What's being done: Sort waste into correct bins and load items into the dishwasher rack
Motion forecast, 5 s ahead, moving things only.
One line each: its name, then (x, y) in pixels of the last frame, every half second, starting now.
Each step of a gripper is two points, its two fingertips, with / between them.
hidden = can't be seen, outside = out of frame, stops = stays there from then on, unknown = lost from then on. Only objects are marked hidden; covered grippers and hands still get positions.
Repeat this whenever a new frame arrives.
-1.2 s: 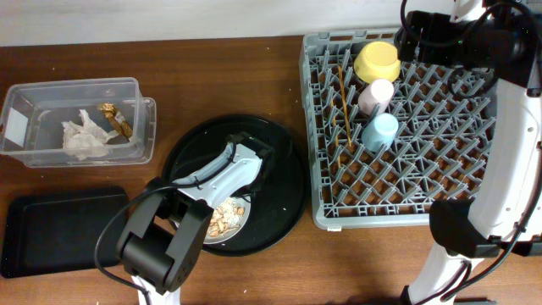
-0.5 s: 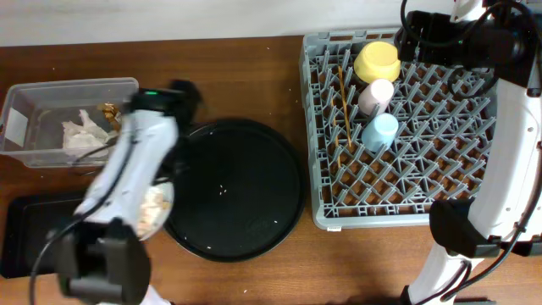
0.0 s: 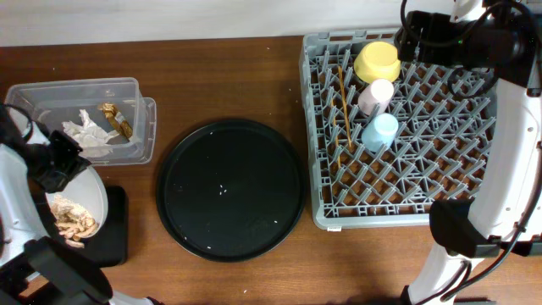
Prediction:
pale grey plate: (75, 202) (66, 194) (58, 186) (171, 171) (234, 185) (234, 185) (234, 185) (236, 176) (239, 161) (334, 69) (329, 82)
beige food scraps: (72, 219) (72, 226) (72, 233) stops
robot's left gripper: (91, 164)/(91, 164) (25, 182)/(25, 182) (33, 168)/(33, 168) (229, 163)/(229, 163) (247, 178)/(283, 180) (45, 195)/(83, 158) (42, 197)/(79, 160) stops
robot's right gripper: (397, 41)/(448, 49) (397, 41)/(448, 49) (397, 41)/(448, 49) (397, 41)/(448, 49) (397, 41)/(448, 49) (397, 41)/(448, 49) (231, 147)/(271, 133) (258, 192)/(280, 188) (278, 157)/(278, 157) (384, 63)/(384, 63) (294, 72)/(340, 63)

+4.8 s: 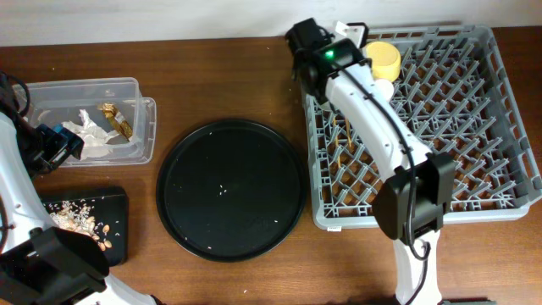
robot's left gripper: (42, 197)/(78, 159) (42, 197)/(78, 159) (42, 197)/(78, 159) (42, 197)/(78, 159) (42, 197)/(78, 159) (42, 197)/(78, 159) (42, 197)/(78, 159) (130, 156)/(172, 137) (139, 197)/(184, 192) stops
robot's right gripper: (364, 73)/(364, 73) (353, 89)/(417, 82) (450, 202)/(521, 195) outside (411, 179)/(460, 183) (378, 185)/(422, 181) stops

